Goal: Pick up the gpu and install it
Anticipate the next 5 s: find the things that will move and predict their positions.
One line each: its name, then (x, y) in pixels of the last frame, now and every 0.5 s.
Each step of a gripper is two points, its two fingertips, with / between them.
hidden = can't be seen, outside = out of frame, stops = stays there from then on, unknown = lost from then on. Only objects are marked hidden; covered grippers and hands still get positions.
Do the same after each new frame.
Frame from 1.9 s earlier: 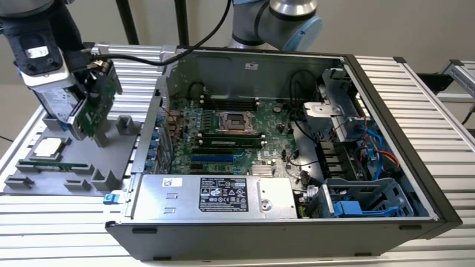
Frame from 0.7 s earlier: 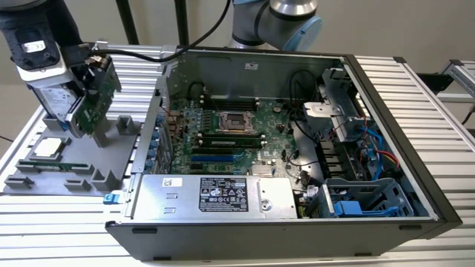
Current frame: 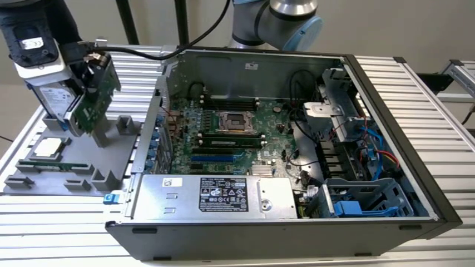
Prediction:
green graphics card: (93, 99) (92, 98) (91, 97) (90, 95) (90, 93) (89, 92) (88, 91) (88, 90) (87, 89) (86, 86) (85, 84)
gripper: (90, 99)/(90, 99) (89, 97)/(89, 97) (88, 96)/(88, 96) (87, 94)/(87, 94) (86, 92)/(86, 92) (86, 91)/(86, 91) (85, 90)/(85, 90) (85, 89)/(85, 89) (84, 87)/(84, 87) (83, 84)/(83, 84) (81, 82)/(81, 82)

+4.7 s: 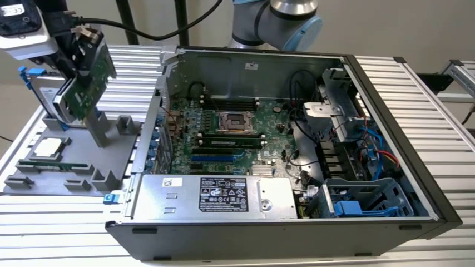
green graphics card: (85, 85) (84, 83) (83, 81) (83, 80) (82, 78) (81, 77) (80, 75) (79, 73) (78, 71) (77, 69) (75, 68)
gripper: (82, 83)/(82, 83) (81, 81)/(81, 81) (80, 79)/(80, 79) (79, 78)/(79, 78) (78, 76)/(78, 76) (78, 74)/(78, 74) (77, 73)/(77, 73) (76, 71)/(76, 71) (75, 69)/(75, 69) (74, 67)/(74, 67) (73, 65)/(73, 65)

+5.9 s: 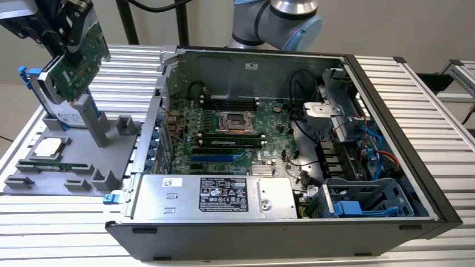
green graphics card: (73, 65) (73, 63) (72, 62) (71, 60) (70, 58) (69, 57) (68, 55) (68, 54) (67, 53) stops
gripper: (72, 62)/(72, 62) (71, 60)/(71, 60) (70, 59)/(70, 59) (69, 57)/(69, 57) (68, 55)/(68, 55) (67, 53)/(67, 53) (66, 52)/(66, 52) (66, 50)/(66, 50) (65, 49)/(65, 49) stops

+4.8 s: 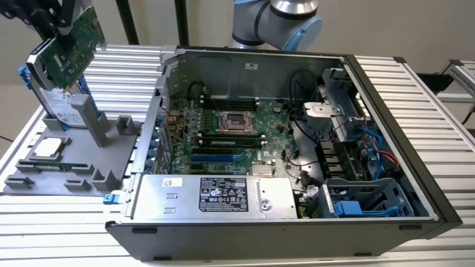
green graphics card: (65, 50) (65, 49) (64, 47) (64, 46) (68, 46) (75, 47) (82, 47) (88, 47) (93, 47) (97, 47) (101, 47)
gripper: (64, 46)/(64, 46) (63, 45)/(63, 45) (62, 43)/(62, 43) (62, 42)/(62, 42) (67, 42)/(67, 42) (75, 43)/(75, 43) (81, 43)/(81, 43) (87, 43)/(87, 43) (92, 43)/(92, 43) (97, 44)/(97, 44) (101, 44)/(101, 44)

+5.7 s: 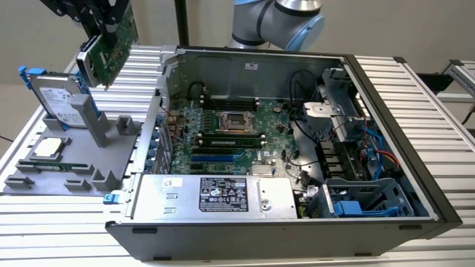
green graphics card: (107, 47) (112, 48) (117, 48) (122, 49) (127, 49) (132, 49) (138, 50) (143, 50) (149, 50) (154, 51) (159, 51)
gripper: (107, 44)/(107, 44) (111, 44)/(111, 44) (116, 44)/(116, 44) (121, 44)/(121, 44) (127, 45)/(127, 45) (133, 45)/(133, 45) (138, 45)/(138, 45) (144, 45)/(144, 45) (150, 46)/(150, 46) (156, 46)/(156, 46) (160, 46)/(160, 46)

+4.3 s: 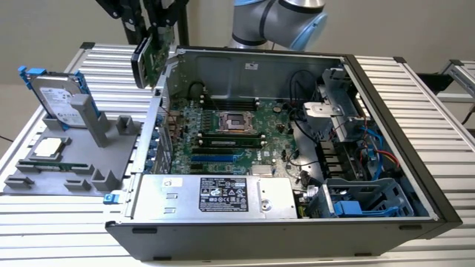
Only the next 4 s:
green graphics card: (152, 50) (157, 51) (161, 51) (165, 52) (170, 52) (174, 53) (178, 53) (182, 53) (186, 53)
gripper: (153, 46)/(153, 46) (159, 46)/(159, 46) (163, 46)/(163, 46) (167, 46)/(167, 46) (171, 46)/(171, 46) (175, 46)/(175, 46) (180, 47)/(180, 47) (184, 47)/(184, 47) (188, 47)/(188, 47)

